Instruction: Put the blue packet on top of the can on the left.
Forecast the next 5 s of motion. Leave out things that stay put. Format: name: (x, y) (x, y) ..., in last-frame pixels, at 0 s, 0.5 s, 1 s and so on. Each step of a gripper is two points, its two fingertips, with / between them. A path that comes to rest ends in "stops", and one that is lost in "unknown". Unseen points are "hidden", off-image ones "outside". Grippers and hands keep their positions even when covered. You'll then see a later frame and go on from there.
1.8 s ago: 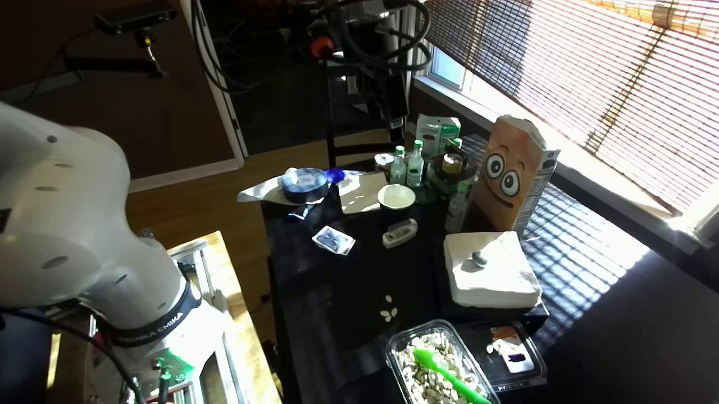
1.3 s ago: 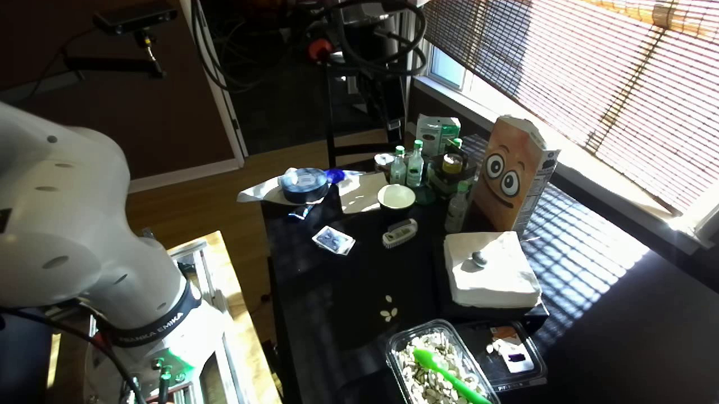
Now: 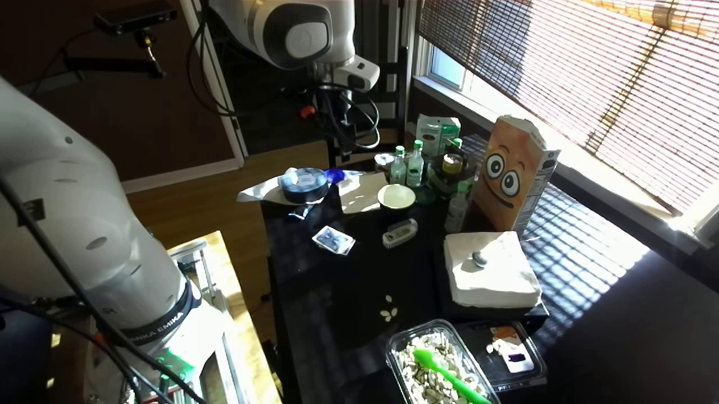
gripper: (347, 160)/(331, 141) (321, 184)/(304, 160) (283, 206)/(270, 179) (281, 207)/(266, 181) (293, 217)/(286, 190) (297, 216)/(293, 195) (298, 223)/(294, 205) (299, 222)/(297, 210) (302, 217)/(302, 216) (306, 216)/(305, 215) (323, 204)/(323, 204)

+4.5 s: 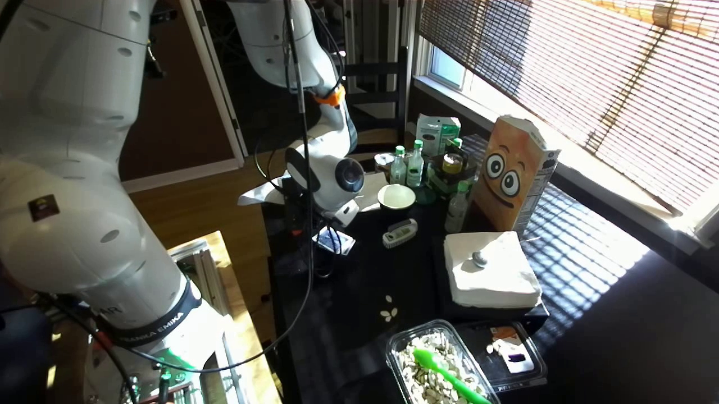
blue packet: hidden hidden (346, 204) (352, 192) (357, 177) (362, 153) (360, 147) (375, 136) (400, 128) (404, 123) (409, 123)
gripper: (307, 215)/(307, 215) (323, 203)/(323, 203) (324, 197)/(324, 197) (329, 186)/(329, 186) (335, 172)/(335, 171) (344, 147)/(344, 146) (339, 141)/(339, 140) (354, 127)/(354, 127) (395, 115)/(395, 115) (381, 111)/(381, 111) (388, 112)/(388, 111)

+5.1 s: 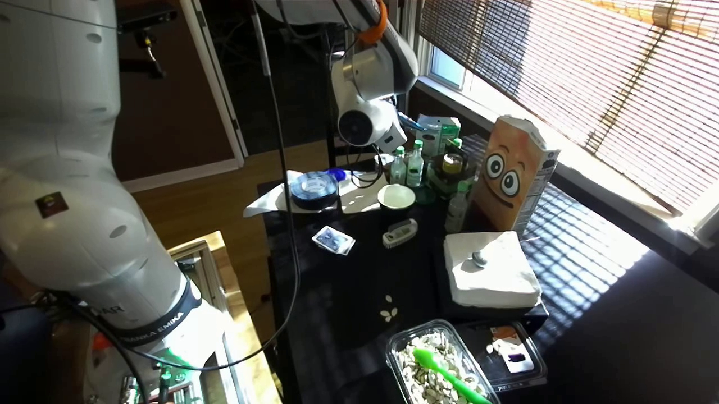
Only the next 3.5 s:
blue packet: (411, 123) (399, 130) (390, 140) (385, 150) stops
gripper: (392, 112)/(392, 112) (377, 123)/(377, 123) (375, 129)/(375, 129) (369, 142)/(369, 142) (382, 151)/(382, 151) (363, 160)/(363, 158) (376, 163)/(379, 147) (376, 149)/(378, 122)

